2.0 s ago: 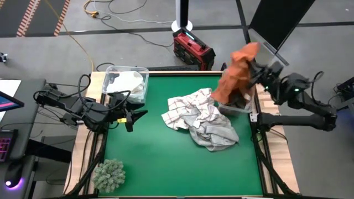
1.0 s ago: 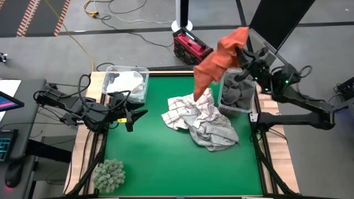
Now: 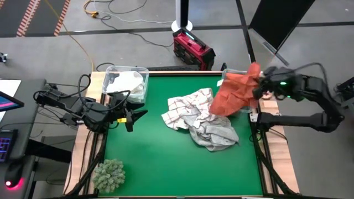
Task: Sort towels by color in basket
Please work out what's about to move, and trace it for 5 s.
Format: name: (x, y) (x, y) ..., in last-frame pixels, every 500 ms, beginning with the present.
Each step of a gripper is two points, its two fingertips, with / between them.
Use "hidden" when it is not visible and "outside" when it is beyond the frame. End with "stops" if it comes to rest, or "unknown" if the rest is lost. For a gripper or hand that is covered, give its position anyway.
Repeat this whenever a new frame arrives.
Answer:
robot's right gripper: (255, 78)/(255, 78) (240, 88)/(240, 88) (232, 94)/(232, 94) (231, 97)/(232, 96) (231, 94)/(233, 91) (234, 86)/(238, 78) (228, 96)/(230, 89) (226, 98)/(228, 93) (239, 91)/(242, 85) (232, 100)/(234, 96) (239, 89)/(242, 84)

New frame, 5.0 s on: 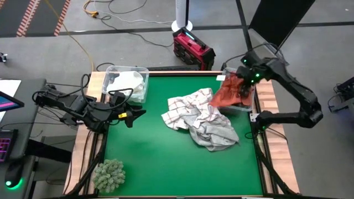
orange towel: (232, 92) (232, 90) (233, 92) (232, 96) (232, 97) (234, 96) (236, 96) (238, 94) (239, 93) (241, 92) (242, 91)
robot's right gripper: (239, 89)/(242, 84) (233, 79)/(236, 74) (228, 86)/(230, 83) (234, 90)/(236, 86) (229, 105)/(231, 103) (238, 93)/(240, 90) (231, 102)/(233, 99) (224, 113)/(222, 107) (222, 114)/(218, 106) (223, 110)/(220, 104) (222, 100)/(222, 100)

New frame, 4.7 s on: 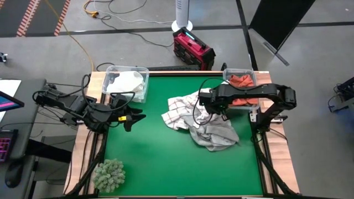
orange towel: (242, 91) (242, 91) (242, 92) (242, 92) (240, 94) (238, 95) (231, 102) (233, 102) (237, 97) (237, 92) (236, 103)
light gray towel: (212, 132) (212, 132) (212, 132) (212, 132) (212, 132) (212, 132) (207, 137) stops
clear plastic basket: (241, 91) (241, 91) (241, 91) (241, 91) (240, 91) (239, 92) (232, 100) (233, 98) (236, 99) stops
robot's left gripper: (143, 111)/(145, 115) (142, 105)/(146, 109) (149, 106)/(152, 111) (153, 109)/(156, 113) stops
robot's right gripper: (222, 106)/(222, 105) (228, 94)/(228, 94) (241, 82)/(242, 82) (239, 87)/(239, 87) (233, 96)/(234, 95) (233, 97)/(233, 96) (226, 103)/(227, 102) (230, 104)/(231, 100) (234, 98)/(236, 90) (235, 91)/(239, 83) (231, 105)/(234, 97)

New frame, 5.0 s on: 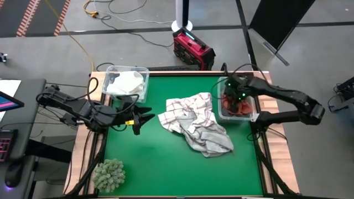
orange towel: (236, 103) (239, 98) (241, 94) (240, 96) (238, 99) (238, 101) (236, 103) (234, 104) stops
robot's left gripper: (152, 109)/(155, 114) (151, 108)/(154, 114) (167, 103)/(171, 109) (199, 95)/(204, 101) (219, 92)/(223, 99) (226, 91)/(230, 98) (228, 95)/(228, 96) (225, 101)/(225, 101) (222, 94)/(225, 99) stops
robot's right gripper: (231, 105)/(234, 97) (236, 94)/(240, 86) (236, 90)/(244, 86) (237, 89)/(246, 87) (231, 90)/(239, 89) (227, 93)/(235, 92) (227, 95)/(235, 93) (240, 83)/(248, 81) (241, 100)/(244, 92) (232, 108)/(233, 97) (229, 104)/(231, 96)

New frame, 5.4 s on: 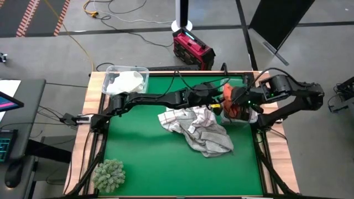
orange towel: (232, 102) (237, 102) stops
robot's left gripper: (223, 93)/(226, 98) (208, 92)/(211, 98) (194, 100)/(195, 106) (168, 91)/(170, 97) (165, 90)/(167, 96) (164, 95)/(166, 101) (161, 94)/(162, 100) (163, 99)/(165, 105) (152, 104)/(154, 110) (139, 106)/(141, 111) (138, 102)/(141, 107)
robot's right gripper: (233, 101)/(233, 101) (242, 96)/(242, 96) (236, 100)/(236, 100) (239, 104)/(241, 100) (241, 91)/(247, 81) (232, 104)/(235, 95) (234, 95)/(239, 85) (213, 110)/(214, 99) (198, 126)/(198, 115) (202, 124)/(202, 117) (197, 114)/(197, 113)

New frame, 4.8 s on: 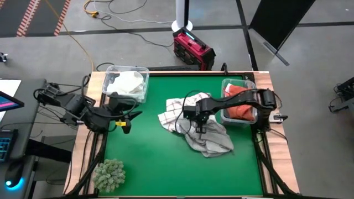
white checkered towel: (188, 112) (183, 110) (181, 107) (178, 104) (179, 102) (182, 101) (183, 101) (185, 101) (188, 103) (190, 97) (163, 76)
light gray towel: (207, 137) (202, 130) (198, 128) (193, 126) (191, 124) (192, 128) (193, 132) (192, 133) (191, 133) (191, 135) (183, 137)
robot's left gripper: (139, 106)/(141, 111) (143, 100)/(146, 105) (163, 89)/(167, 94) (177, 82)/(185, 90) (176, 76)/(182, 86) (168, 75)/(174, 86) (166, 109)/(170, 118) (182, 82)/(188, 92) (196, 82)/(203, 93) (193, 88)/(193, 89) (160, 53)/(160, 53)
robot's right gripper: (201, 121)/(201, 120) (191, 99)/(191, 99) (189, 81)/(189, 80) (180, 79)/(180, 78) (180, 78)/(180, 78) (184, 79)/(184, 78) (188, 80)/(188, 79) (187, 81)/(187, 81) (186, 85)/(186, 84) (206, 76)/(206, 75) (201, 93)/(202, 86)

